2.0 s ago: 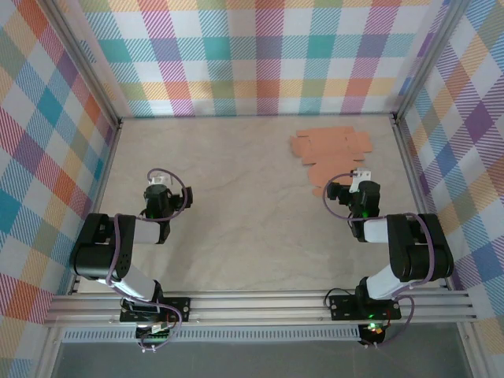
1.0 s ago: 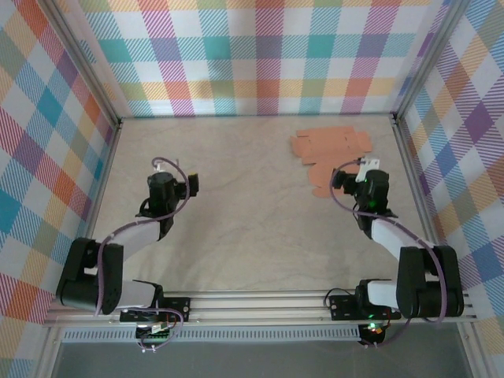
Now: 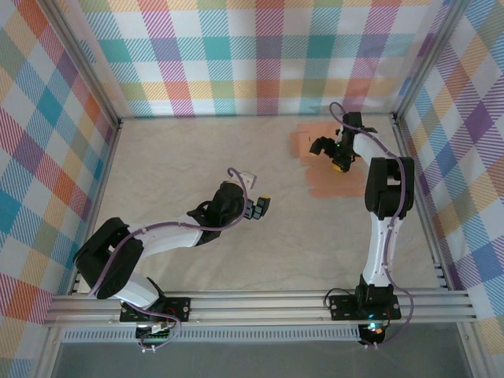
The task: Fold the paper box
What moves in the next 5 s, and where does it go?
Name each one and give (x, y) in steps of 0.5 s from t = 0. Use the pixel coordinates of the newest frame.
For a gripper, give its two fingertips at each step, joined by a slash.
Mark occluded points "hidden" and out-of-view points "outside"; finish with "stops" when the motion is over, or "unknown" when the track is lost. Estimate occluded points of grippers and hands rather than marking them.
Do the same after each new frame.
salmon paper box blank: (332, 158) (304, 175) (292, 183) (292, 183) (287, 186) (274, 196) (269, 201) (266, 205) (267, 204) (271, 202) (274, 205)
robot's left gripper: (240, 186)/(265, 197) (223, 185)/(250, 187) (214, 188)/(236, 180) (246, 178)/(256, 171) (257, 172)/(257, 172) (251, 166)/(251, 166) (249, 182)/(249, 182) (251, 171)/(251, 171) (248, 160)/(257, 170) (226, 165)/(247, 164) (254, 207)/(264, 204)
robot's right gripper: (313, 154)/(333, 166) (286, 173)/(307, 182) (291, 170)/(312, 179) (314, 179)/(334, 193) (314, 176)/(333, 190) (313, 172)/(333, 184) (297, 168)/(311, 169) (289, 176)/(293, 175) (292, 181)/(293, 181) (305, 185)/(305, 185) (309, 189)/(309, 189)

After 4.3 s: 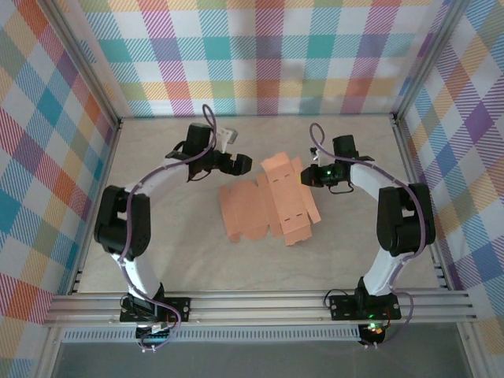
salmon paper box blank: (270, 202) (273, 204) (276, 206) (279, 208) (280, 208) (282, 206) (283, 205) (282, 205) (282, 204) (283, 195) (278, 192)
robot's left gripper: (233, 157)/(252, 163) (243, 198)/(263, 194) (255, 208)/(261, 205) (255, 207)/(260, 204) (255, 207)/(261, 204) (256, 207)/(262, 204) (255, 207)/(262, 204) (255, 207)/(262, 203) (255, 207)/(263, 202) (252, 207)/(261, 203) (246, 180)/(261, 182)
robot's right gripper: (299, 181)/(299, 181) (309, 189)/(310, 189) (307, 187)/(310, 187) (313, 194)/(316, 195) (316, 195)/(316, 195) (315, 193)/(315, 192) (314, 187)/(314, 187) (315, 189)/(315, 189) (317, 189)/(317, 188) (317, 187)/(317, 187) (310, 179)/(311, 179)

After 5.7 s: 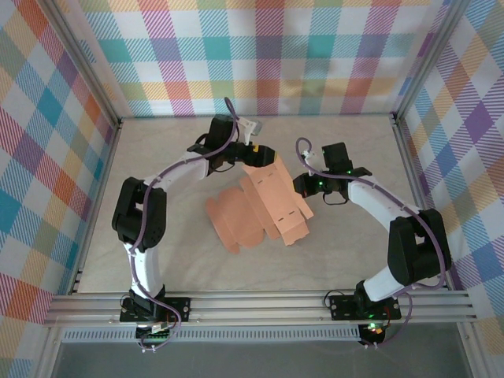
salmon paper box blank: (259, 202) (258, 204) (256, 206) (256, 207) (256, 207) (263, 209) (268, 209) stops
robot's left gripper: (265, 152)/(277, 156) (269, 157)/(280, 162) (272, 163)/(279, 168) (266, 161)/(272, 167) (270, 166)/(273, 168) (272, 169)/(272, 169) (273, 167)/(273, 167) (272, 166)/(274, 168) (276, 169)/(280, 173) (283, 172)/(286, 176) (285, 167)/(290, 170)

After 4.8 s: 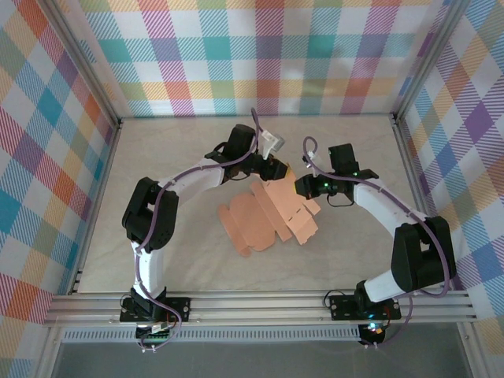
robot's left gripper: (286, 168)/(290, 171) (271, 160)/(276, 164) (271, 160)/(272, 161) (285, 169)/(286, 169) (275, 168)/(280, 169) (243, 172)/(255, 174) (249, 176)/(253, 177) (250, 180)/(254, 182) (234, 176)/(247, 179) (253, 180)/(263, 183) (261, 188)/(271, 192)

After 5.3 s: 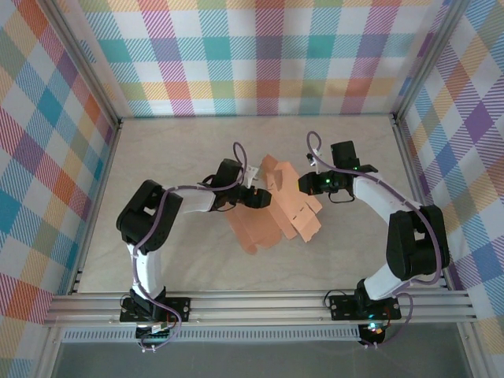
salmon paper box blank: (272, 205) (274, 204) (276, 204) (275, 207) (270, 212) (265, 219) (264, 218) stops
robot's left gripper: (263, 196)/(272, 199) (270, 194)/(279, 195) (264, 196)/(276, 198) (238, 179)/(252, 180) (210, 183)/(226, 179) (191, 183)/(212, 174) (205, 185)/(220, 179) (214, 186)/(228, 183) (219, 189)/(230, 187) (226, 191)/(236, 191) (233, 193)/(242, 194)
robot's right gripper: (298, 186)/(298, 186) (298, 186)/(298, 186) (301, 186)/(301, 186) (302, 187)/(303, 187) (286, 188)/(286, 188) (274, 190)/(274, 189) (268, 186)/(268, 186) stops

